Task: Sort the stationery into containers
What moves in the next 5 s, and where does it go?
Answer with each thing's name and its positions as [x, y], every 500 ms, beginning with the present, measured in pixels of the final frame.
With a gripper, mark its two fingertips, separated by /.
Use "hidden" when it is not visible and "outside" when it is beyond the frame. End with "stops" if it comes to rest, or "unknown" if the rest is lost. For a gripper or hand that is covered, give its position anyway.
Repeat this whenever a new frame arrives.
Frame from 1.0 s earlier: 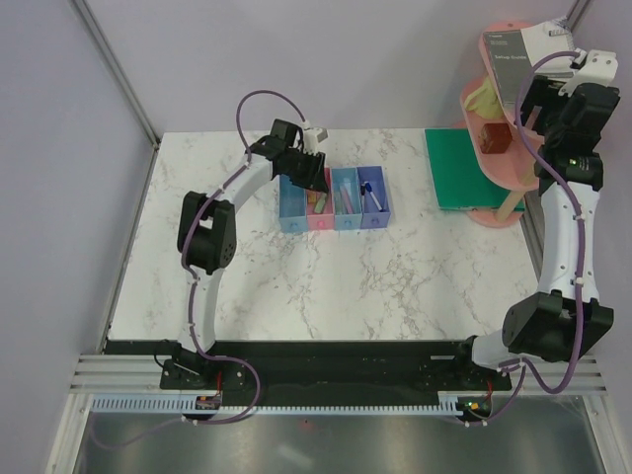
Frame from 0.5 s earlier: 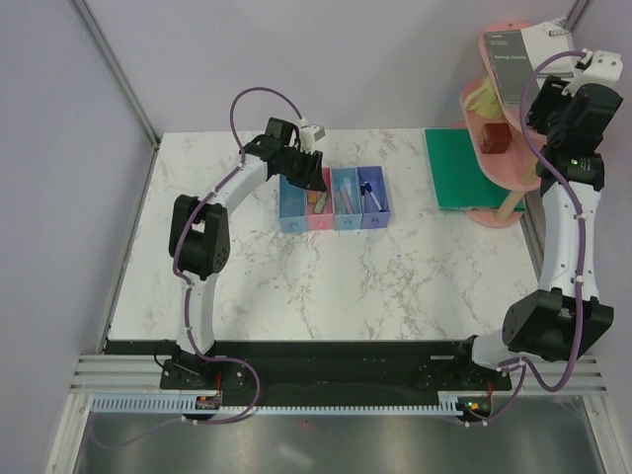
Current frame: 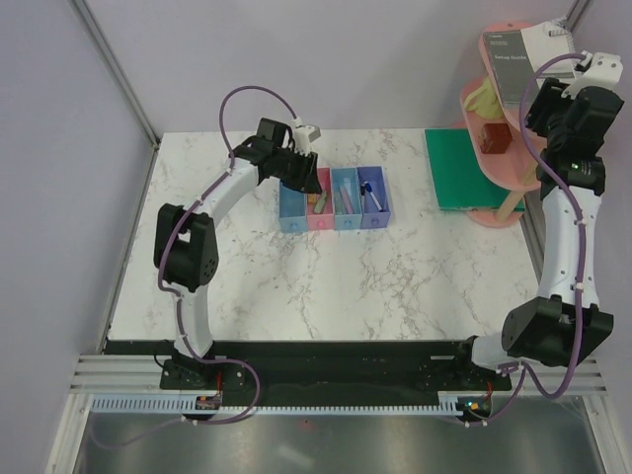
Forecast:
small clear round jar: hidden hidden [470, 147] [411, 159] [360, 181] [296, 187] [290, 176] hidden hidden [291, 185] [291, 185]
robot's left gripper: [313, 188]/[321, 191] [310, 193]/[323, 202] [318, 190]/[330, 203] [323, 191]/[335, 207] [261, 183]/[281, 200] [237, 204]/[260, 221] [226, 208]/[251, 226] [222, 211]/[248, 228] [223, 211]/[248, 228] [224, 211]/[249, 228] [224, 203]/[249, 221]
robot's right gripper: [537, 103]/[568, 109] [521, 110]/[554, 111] [461, 143]/[483, 137] [401, 160]/[416, 149] [349, 182]/[364, 168] [293, 194]/[304, 178] [284, 177]/[297, 162] [280, 178]/[293, 164] [280, 180]/[294, 166] [281, 181]/[300, 163] [293, 163]/[316, 141]

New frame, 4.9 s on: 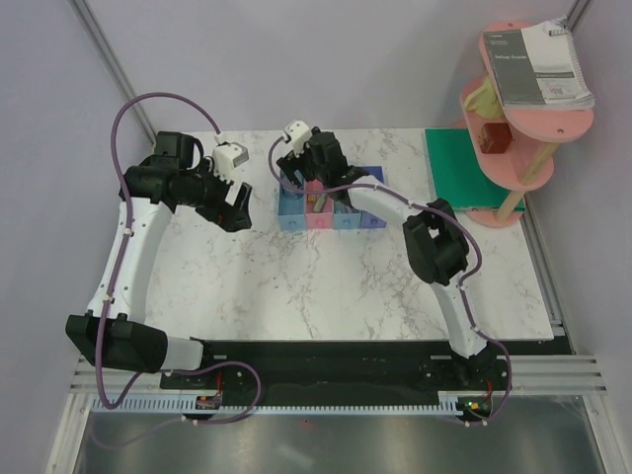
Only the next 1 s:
robot's left gripper: [225, 207]/[250, 224] [223, 185]/[251, 202] [195, 186]/[225, 200]
robot's right gripper: [289, 171]/[311, 150] [397, 131]/[431, 104] [448, 197]/[484, 175]

